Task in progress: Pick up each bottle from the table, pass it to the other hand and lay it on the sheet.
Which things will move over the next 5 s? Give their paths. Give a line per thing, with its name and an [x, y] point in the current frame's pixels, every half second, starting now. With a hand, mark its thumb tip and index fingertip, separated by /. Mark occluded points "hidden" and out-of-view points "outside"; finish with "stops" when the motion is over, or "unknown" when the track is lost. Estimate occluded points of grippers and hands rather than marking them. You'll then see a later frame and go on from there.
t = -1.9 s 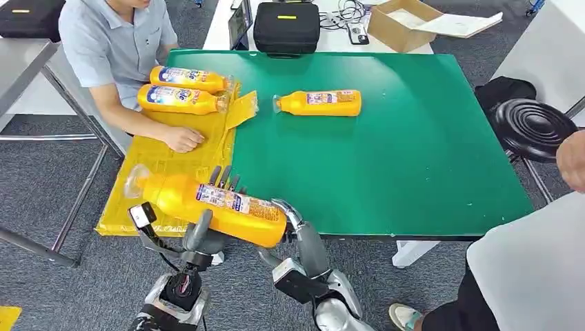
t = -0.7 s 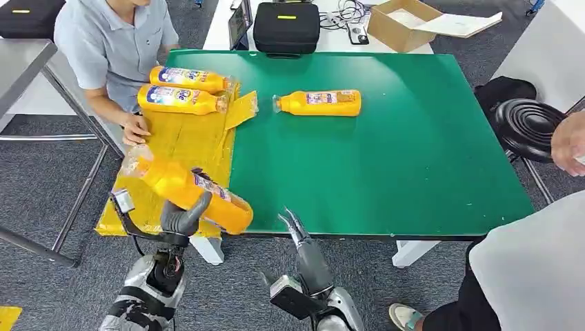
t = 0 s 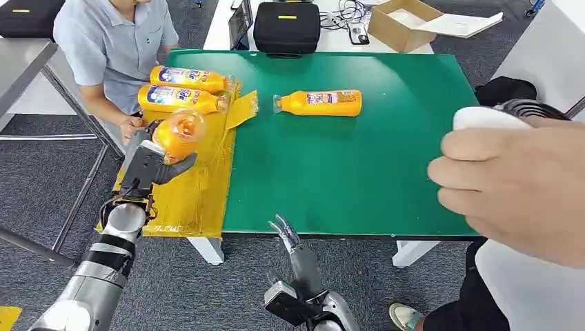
orange juice bottle: [178, 135] [180, 146] [182, 156] [184, 168] [186, 182] [188, 184] [188, 185] [188, 185] [188, 185] [188, 185] [178, 146]
orange juice bottle: [319, 103] [319, 103] [319, 103] [319, 103] [319, 103] [319, 103] [319, 103] [320, 110] [323, 144] [327, 179] [327, 186]
white and black handheld controller: [492, 137] [468, 159] [443, 180] [424, 198] [437, 189] [501, 148] [572, 119] hidden hidden [494, 73] [461, 80]
left robot hand: [196, 155]/[159, 121] [198, 164]/[172, 130] [201, 172]/[185, 139] [203, 182]/[196, 148] [206, 191]/[202, 157] [213, 189]/[205, 151] [221, 179]/[209, 127] [213, 166]/[186, 110] [223, 193]/[190, 134] [233, 221]/[193, 158] [248, 214]/[213, 154]
right robot hand: [269, 273]/[273, 218] [262, 272]/[264, 216] [256, 271]/[255, 214] [250, 270]/[247, 213] [247, 270]/[246, 213] [249, 270]/[248, 214] [253, 268]/[252, 215] [269, 262]/[268, 213] [307, 238]/[327, 193] [345, 214]/[386, 173] [354, 208]/[382, 164]
human hand on the left: [141, 121]/[143, 131] [140, 120]/[144, 130] [140, 120]/[145, 130] [140, 120]/[146, 130] [141, 120]/[147, 130] [141, 121]/[148, 131] [162, 115]/[169, 121] [249, 98]/[261, 93] [250, 128]/[254, 136] [252, 159]/[247, 179] [220, 133]/[217, 155]
human hand on the right: [528, 119]/[446, 144] [494, 137]/[426, 164] [459, 155]/[406, 184] [432, 170]/[390, 200] [445, 159]/[399, 191] [509, 117]/[448, 150] [559, 102]/[533, 109] [565, 87]/[569, 37] [534, 85]/[524, 51] [503, 84]/[478, 65] [463, 92]/[437, 77]

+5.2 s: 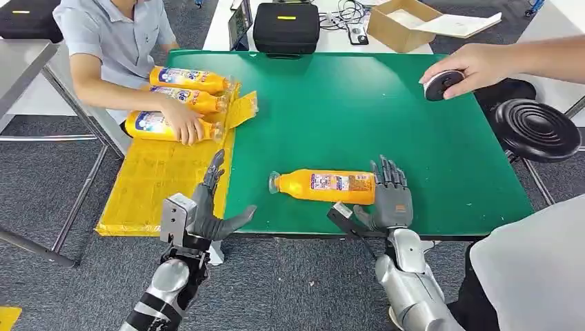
orange juice bottle: [173, 127] [175, 116] stops
orange juice bottle: [327, 186] [327, 186] [327, 186] [327, 186] [327, 185] [327, 185] [326, 187] [313, 198] [316, 185] [311, 176] [294, 180]
white and black handheld controller: [444, 84] [417, 108] [411, 128] [401, 139] [398, 141] [395, 144] [412, 133] [430, 114] [447, 101] [467, 97] [489, 123]
left robot hand: [255, 208]/[223, 150] [269, 203]/[238, 148] [278, 197]/[249, 143] [276, 188]/[246, 138] [273, 184]/[243, 133] [267, 176]/[237, 122] [263, 177]/[234, 123] [240, 168]/[193, 116] [220, 170]/[171, 133] [219, 185]/[179, 151] [227, 199]/[197, 161]
right robot hand: [355, 208]/[374, 161] [362, 206]/[379, 162] [357, 206]/[375, 165] [354, 204]/[370, 165] [352, 202]/[370, 168] [348, 199]/[373, 173] [350, 203]/[375, 176] [345, 213]/[359, 181] [347, 212]/[365, 176] [341, 208]/[361, 169] [326, 213]/[344, 169]
human hand on the left: [204, 117]/[202, 138] [192, 120]/[192, 137] [155, 147]/[151, 159] [162, 149]/[156, 159] stops
human hand on the right: [445, 96]/[420, 82] [420, 121]/[395, 110] [416, 140]/[388, 132] [404, 150]/[383, 144] [399, 152]/[382, 145] [398, 155]/[380, 149] [417, 141]/[396, 141] [436, 121]/[413, 123] [457, 105]/[433, 118] [480, 100]/[452, 119] [504, 126]/[475, 147]

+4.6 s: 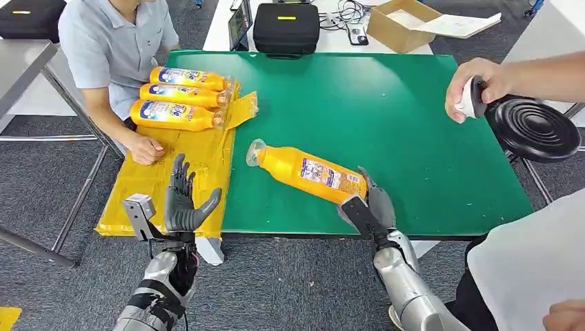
orange juice bottle: [310, 175] [290, 182] [270, 189] [251, 196] [242, 196] [234, 197] [228, 193] [216, 193] [216, 185] [202, 180] [182, 176]
white and black handheld controller: [472, 97] [493, 130] [515, 163] [543, 187] [574, 212] hidden hidden [572, 207] [558, 174] hidden [440, 176]
left robot hand: [219, 189]/[182, 155] [229, 201]/[201, 162] [238, 213]/[220, 170] [242, 217]/[230, 161] [253, 223]/[237, 164] [252, 217]/[244, 169] [244, 211]/[239, 169] [232, 208]/[226, 168] [231, 201]/[221, 162] [219, 196]/[196, 159] [200, 193]/[179, 155]
right robot hand: [339, 208]/[359, 167] [323, 214]/[341, 170] [307, 220]/[322, 172] [290, 224]/[303, 177] [278, 224]/[292, 175] [267, 227]/[281, 176] [255, 235]/[268, 187] [250, 256]/[277, 215] [259, 251]/[278, 214] [296, 238]/[306, 194] [321, 235]/[330, 184]
human hand on the left: [163, 148]/[159, 156] [163, 148]/[159, 156] [164, 148]/[160, 156] [165, 148]/[161, 155] [165, 148]/[161, 155] [165, 148]/[161, 155] [165, 148]/[161, 155] [165, 147]/[159, 155] [150, 146]/[145, 157] [131, 152]/[131, 163] [117, 154]/[120, 166]
human hand on the right: [484, 100]/[456, 120] [509, 132]/[480, 153] [534, 165]/[504, 187] [565, 185]/[533, 212] [583, 199]/[565, 242] [584, 218]/[577, 257] [584, 210]/[576, 247] [583, 187]/[554, 222] [581, 168]/[543, 197] outside [449, 151]/[409, 174]

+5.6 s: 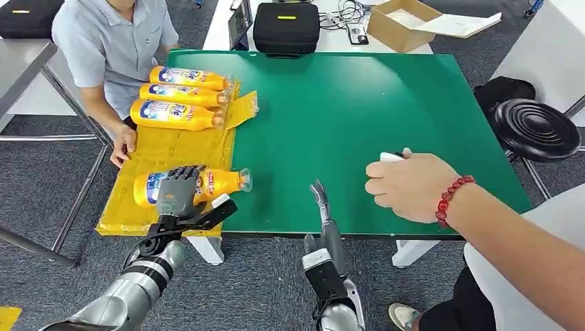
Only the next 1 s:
white and black handheld controller: [397, 170] [441, 146] [569, 112]
left robot hand: [205, 203]/[202, 166] [208, 203]/[201, 168] [211, 198]/[200, 153]
right robot hand: [309, 235]/[314, 184] [300, 234]/[302, 185] [301, 231]/[306, 186]
human hand on the right: [407, 149]/[368, 169] [453, 118]/[403, 149] [558, 91]/[512, 114]

